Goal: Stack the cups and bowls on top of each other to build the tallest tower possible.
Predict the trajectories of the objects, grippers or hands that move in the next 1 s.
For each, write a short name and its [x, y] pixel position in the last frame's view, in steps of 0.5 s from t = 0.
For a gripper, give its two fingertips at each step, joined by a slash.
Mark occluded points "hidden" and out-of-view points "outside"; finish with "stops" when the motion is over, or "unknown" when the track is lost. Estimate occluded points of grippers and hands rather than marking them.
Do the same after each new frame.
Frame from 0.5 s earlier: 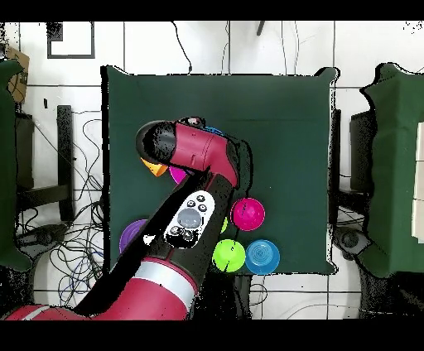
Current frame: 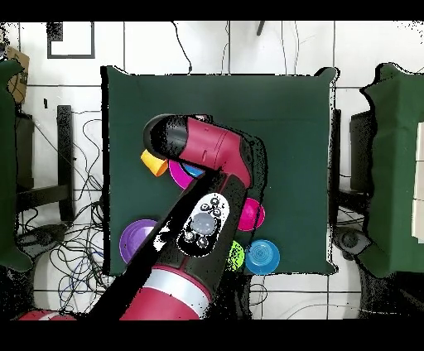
gripper: [209, 129]/[211, 143] [199, 123]/[202, 138] [178, 120]/[181, 137]

